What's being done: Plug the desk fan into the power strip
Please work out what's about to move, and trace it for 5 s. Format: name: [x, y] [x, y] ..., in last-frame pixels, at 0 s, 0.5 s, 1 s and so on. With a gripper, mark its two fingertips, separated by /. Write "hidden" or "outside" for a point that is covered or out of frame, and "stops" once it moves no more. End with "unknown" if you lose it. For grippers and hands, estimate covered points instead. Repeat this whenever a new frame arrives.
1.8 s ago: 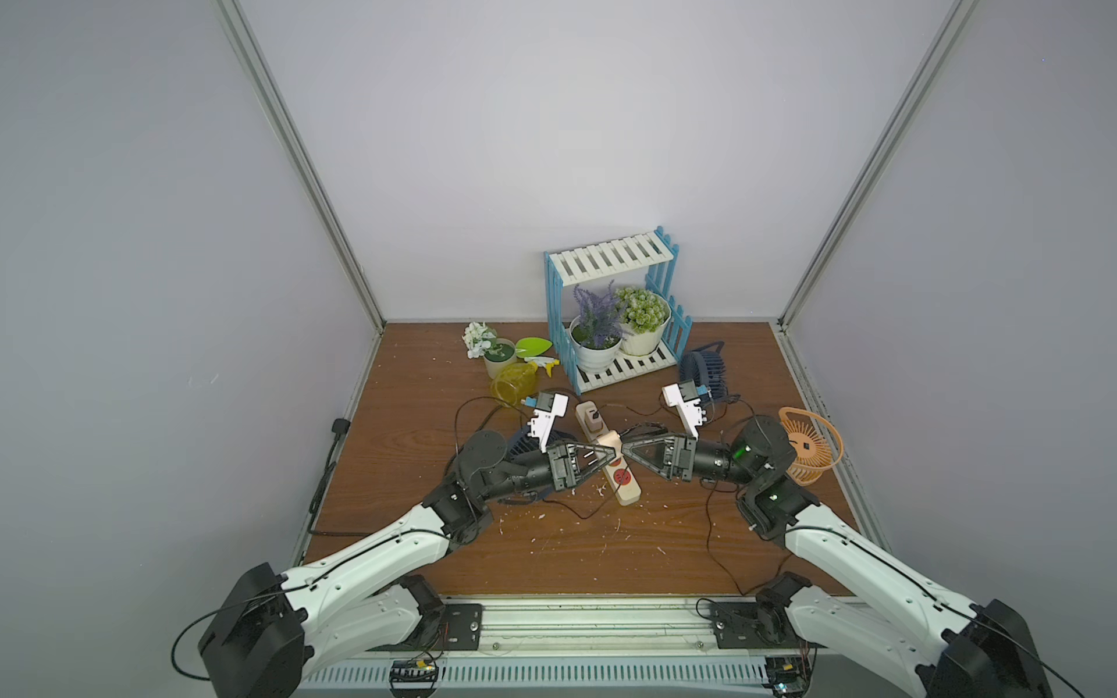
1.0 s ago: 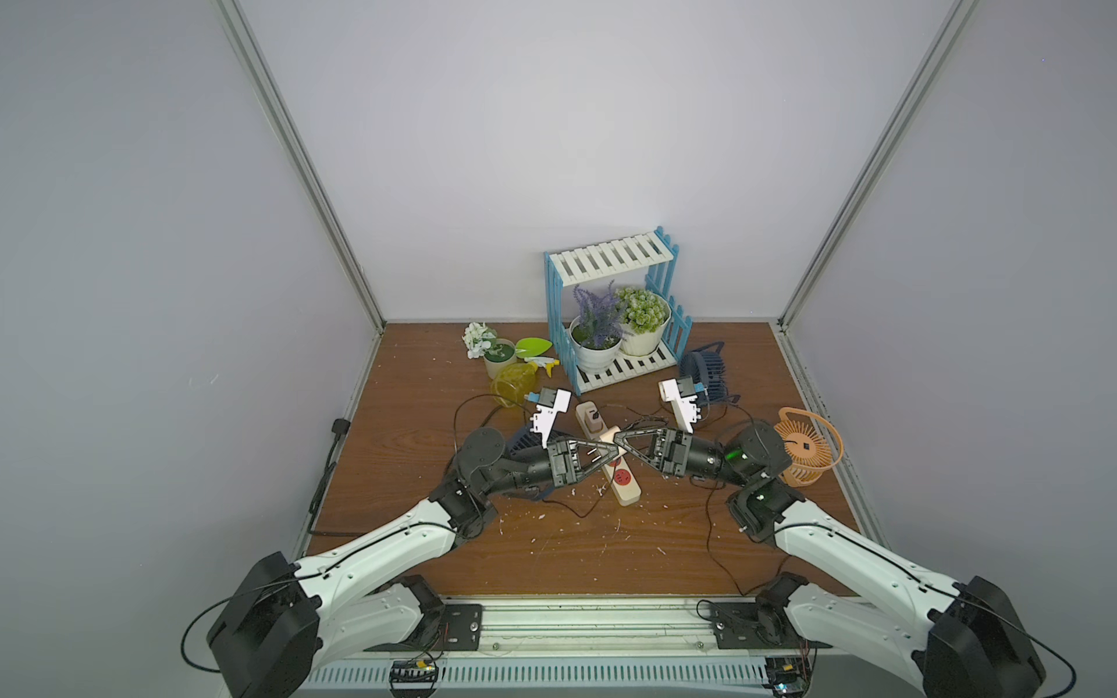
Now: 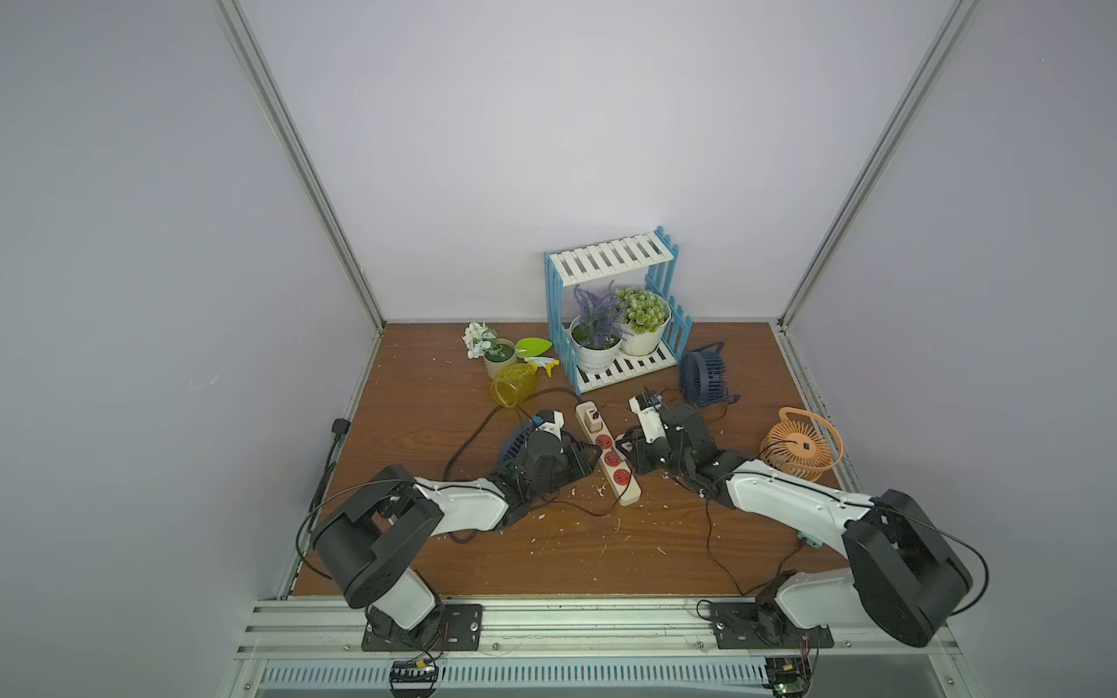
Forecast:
black plug: [625, 443] [616, 439] [607, 436] [603, 435] hidden hidden hidden hidden hidden hidden hidden
dark blue desk fan: [531, 448] [529, 448] [528, 448] [525, 447] [524, 445] [522, 445] [522, 445] [520, 443] [517, 440] stops
robot's right gripper: [618, 442]/[624, 441] [600, 426]/[606, 423] [600, 430]/[606, 428] [599, 430]/[605, 428] [598, 433]/[605, 431] [601, 437]/[608, 436] [599, 439]/[606, 438] stops

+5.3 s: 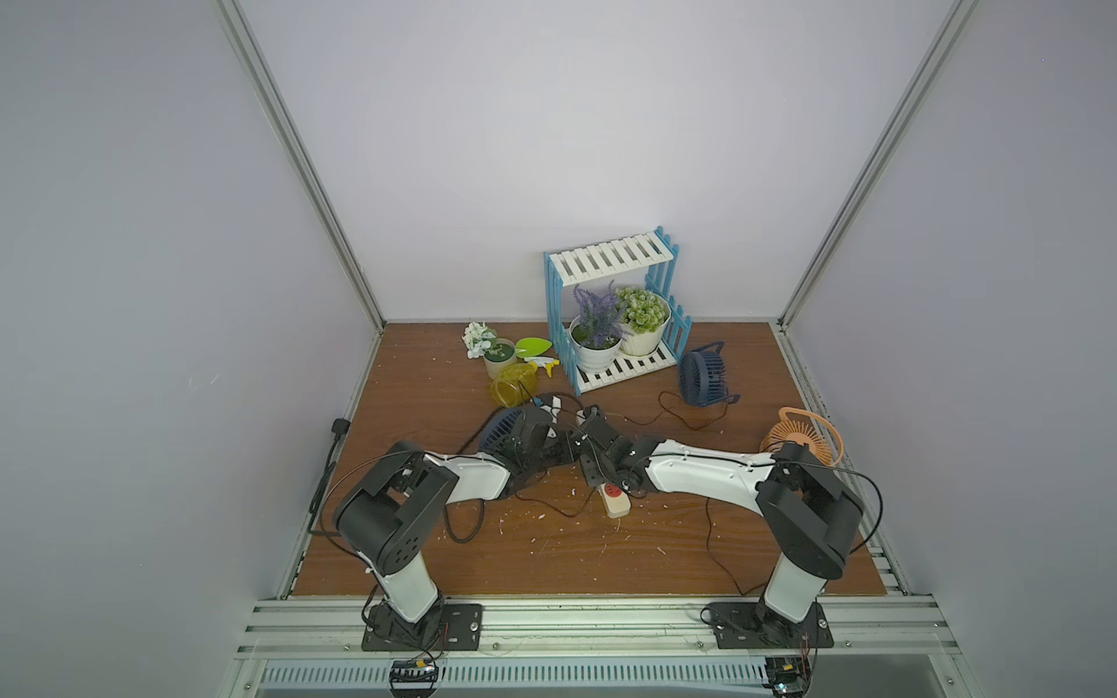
teal plug adapter: hidden hidden hidden hidden hidden [790, 525] [748, 505] [740, 501] [740, 501] [709, 487] [674, 451]
orange desk fan: [803, 445] [803, 445] [803, 445] [803, 445] [803, 445] [801, 445] [785, 446] [773, 447] stops
robot's left gripper: [578, 442]/[585, 440] [570, 436]/[589, 433] [575, 426]/[599, 429] [575, 433]/[601, 439] [574, 436]/[601, 441] [578, 433]/[604, 438] [579, 432]/[605, 437] [579, 435]/[606, 440] [592, 438]/[617, 446] [599, 438]/[624, 448] [632, 458]/[659, 487]
robot's right gripper: [587, 463]/[605, 458] [618, 445]/[649, 438] [696, 464]/[729, 478] [696, 510]/[717, 521] [687, 519]/[699, 527] [654, 450]/[654, 450] [635, 384]/[642, 387] [686, 437]/[712, 437] [693, 480]/[712, 478] [694, 470]/[694, 470] [676, 422]/[676, 422]

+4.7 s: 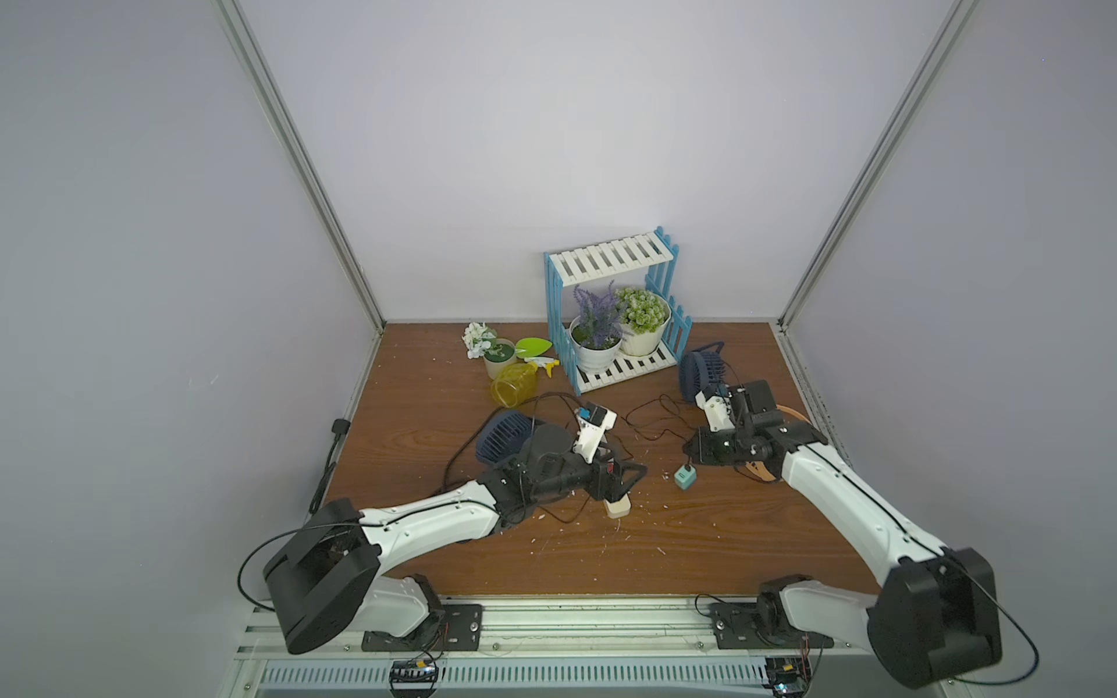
teal plug adapter: [684, 476] [665, 429] [664, 425] [660, 426] [654, 429] [641, 439] [636, 455] [638, 478] [633, 493] [629, 497] [623, 490]
robot's left gripper: [621, 451]/[645, 469] [641, 454]/[670, 488] [642, 431]/[673, 466] [644, 421]/[669, 446] [654, 424]/[668, 440] [647, 441]/[654, 450] [640, 464]/[645, 472] [638, 495]/[640, 503] [633, 506]/[635, 514] [631, 509]/[632, 517] [627, 497]/[634, 518]
robot's right gripper: [684, 448]/[684, 448] [677, 403]/[677, 403] [673, 394]/[673, 394] [668, 392]/[668, 392] [663, 400]/[663, 400] [666, 406]/[672, 413] [672, 455]/[684, 444] [656, 466]/[661, 450] [642, 474]/[646, 458] [630, 498]/[631, 492] [627, 495]/[627, 492]

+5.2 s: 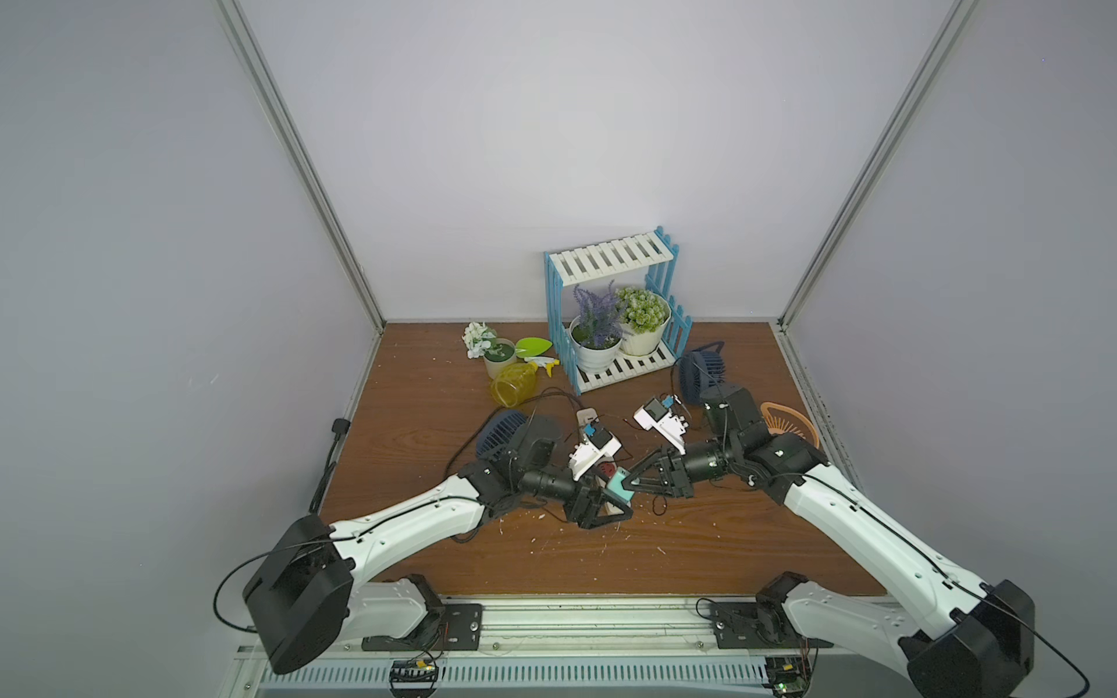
teal plug adapter: [620, 487] [632, 453] [638, 440] [647, 454] [642, 461] [612, 464] [610, 462] [607, 462] hidden hidden hidden
robot's left gripper: [617, 488]/[629, 510] [576, 482]/[597, 489] [589, 493]/[599, 496] [589, 471]/[589, 471] [565, 451]/[565, 451] [546, 437]/[546, 437] [546, 439]/[546, 439] [548, 440]/[548, 440] [554, 440]/[570, 442] [573, 460]/[588, 458] [578, 477]/[591, 474]
robot's right gripper: [624, 485]/[625, 481] [634, 450]/[640, 449] [638, 435]/[644, 435] [649, 447]/[656, 447] [644, 462]/[651, 462] [608, 463]/[615, 461] [609, 463]/[617, 461] [607, 464]/[614, 463] [602, 464]/[610, 462] stops

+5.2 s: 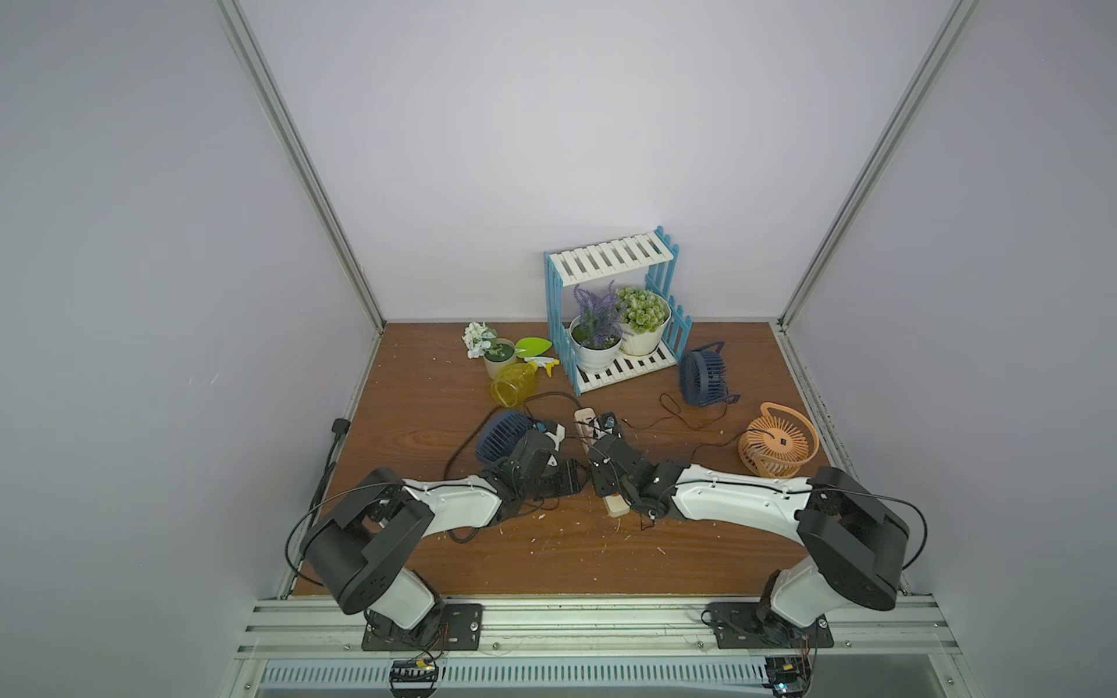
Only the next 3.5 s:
robot's left gripper: [579, 477]/[591, 475] [578, 480]/[590, 479] [576, 478]/[588, 477] [572, 475]/[585, 475] [567, 475]/[581, 475] [535, 414]/[568, 420] [411, 435]/[453, 418] [425, 432]/[465, 424]
robot's right gripper: [600, 472]/[608, 470] [601, 473]/[610, 472] [600, 475]/[608, 474] [600, 474]/[608, 473] [588, 483]/[625, 470] [656, 435]/[700, 431] [734, 430]/[777, 442] [719, 410]/[759, 415]

